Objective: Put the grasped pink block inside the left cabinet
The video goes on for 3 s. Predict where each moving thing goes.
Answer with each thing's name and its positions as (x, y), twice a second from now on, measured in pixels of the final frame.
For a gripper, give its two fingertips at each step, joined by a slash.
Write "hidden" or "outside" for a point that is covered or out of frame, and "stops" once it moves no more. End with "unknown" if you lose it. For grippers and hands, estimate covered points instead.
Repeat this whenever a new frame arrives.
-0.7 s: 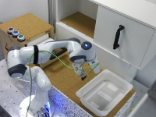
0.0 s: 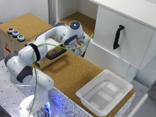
pink block: (79, 43) (77, 32) hidden hidden hidden hidden (76, 25)
gripper: (82, 42)/(78, 40) (78, 31)/(75, 30) (79, 25)/(76, 24) (79, 24)/(76, 23) (79, 25)/(76, 23) (78, 24)/(75, 23) (78, 23)/(73, 20)

